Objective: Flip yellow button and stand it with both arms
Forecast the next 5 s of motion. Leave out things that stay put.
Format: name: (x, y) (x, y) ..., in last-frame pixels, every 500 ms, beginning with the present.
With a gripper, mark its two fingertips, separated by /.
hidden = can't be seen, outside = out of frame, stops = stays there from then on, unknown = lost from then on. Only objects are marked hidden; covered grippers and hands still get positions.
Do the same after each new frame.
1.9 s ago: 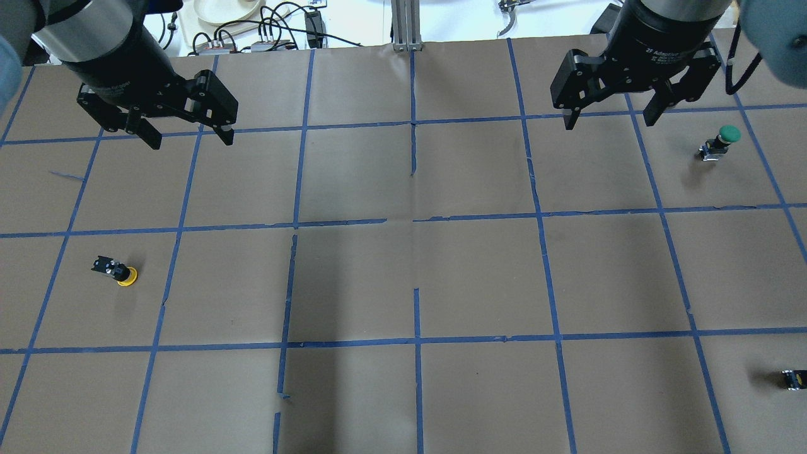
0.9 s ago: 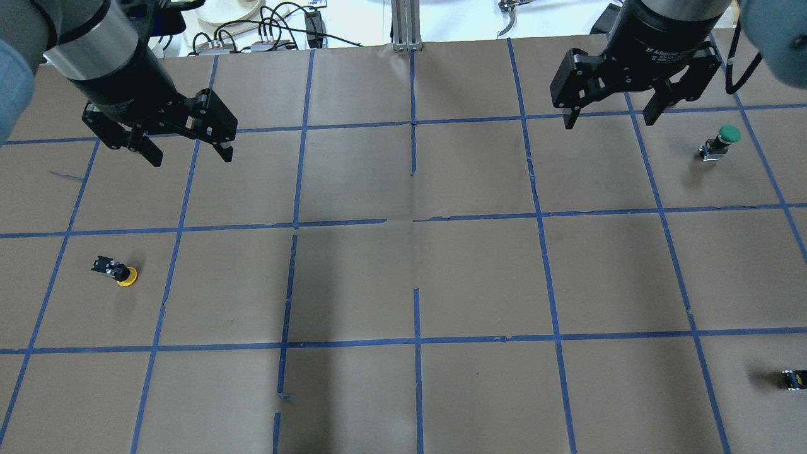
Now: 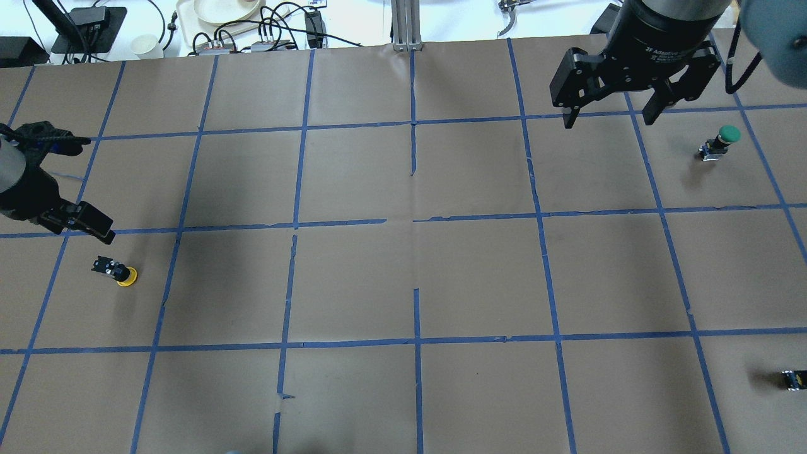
yellow push button: (115, 271) (115, 271) (115, 271) (116, 271) (118, 271) (169, 253) (244, 226) (318, 195) (391, 156) (426, 130) (439, 117)
robot's left gripper: (63, 228)/(110, 237) (74, 245)/(114, 257) (87, 255)/(124, 266) (89, 255)/(125, 266) (103, 265)/(124, 271) (118, 250)/(135, 254) (197, 222)/(213, 224) (308, 194)/(320, 189) (391, 160)/(399, 148) (414, 139)/(418, 120) (429, 129)/(429, 105)
robot's right gripper: (571, 123)/(645, 120) (571, 122)/(645, 119) (572, 122)/(646, 119) (572, 122)/(647, 119) (573, 122)/(647, 119) (576, 117)/(650, 115) (585, 115)/(659, 114) (622, 108)/(695, 118) (614, 114)/(675, 147) (607, 66)/(638, 138) (589, 39)/(609, 120)

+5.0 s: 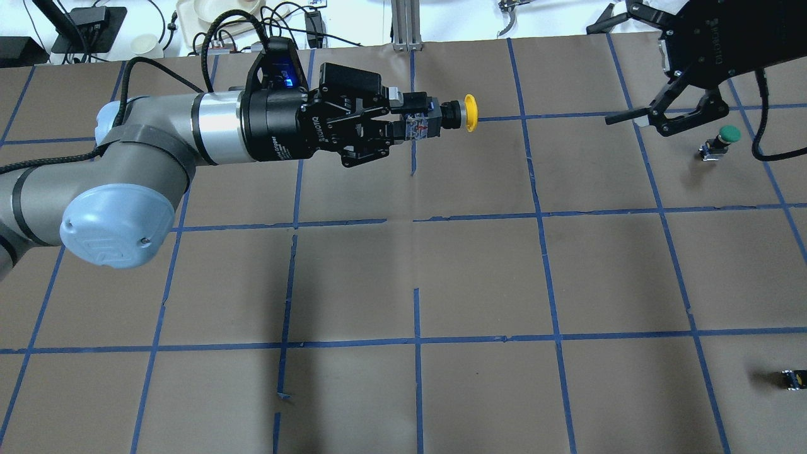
yellow push button: (440, 116) (443, 111) (444, 109) (444, 108) (444, 110) (462, 105) (497, 107) (564, 144) (631, 180) (691, 214) (735, 236)
robot's left gripper: (429, 128)/(430, 104) (433, 122)/(433, 98) (434, 121)/(434, 97) (435, 118)/(434, 94) (435, 117)/(434, 93) (432, 126)/(430, 87) (420, 139)/(420, 82) (386, 174)/(408, 133) (312, 173)/(352, 149) (219, 158)/(275, 149) (188, 162)/(250, 159)
robot's right gripper: (585, 38)/(605, 119) (515, 51)/(538, 131) (457, 66)/(484, 145) (447, 78)/(472, 146) (447, 100)/(460, 136) (451, 95)/(463, 130) (501, 90)/(514, 122) (573, 140)/(593, 160) (633, 172)/(655, 176) (695, 211)/(711, 205) (764, 242)/(770, 226)

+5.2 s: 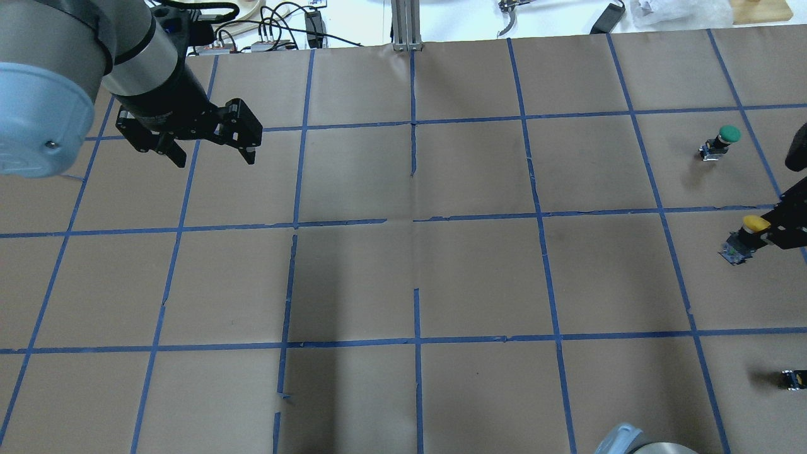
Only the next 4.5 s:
yellow push button: (745, 240) (769, 244) (762, 245) (760, 249) (758, 254) stops
robot's right gripper: (783, 247)/(784, 228) (803, 246)/(793, 225) (787, 249)/(774, 230) (797, 258)/(770, 218) outside/(806, 182) outside outside/(801, 60) (688, 90)/(703, 48) (584, 87)/(622, 56) (537, 88)/(598, 72)

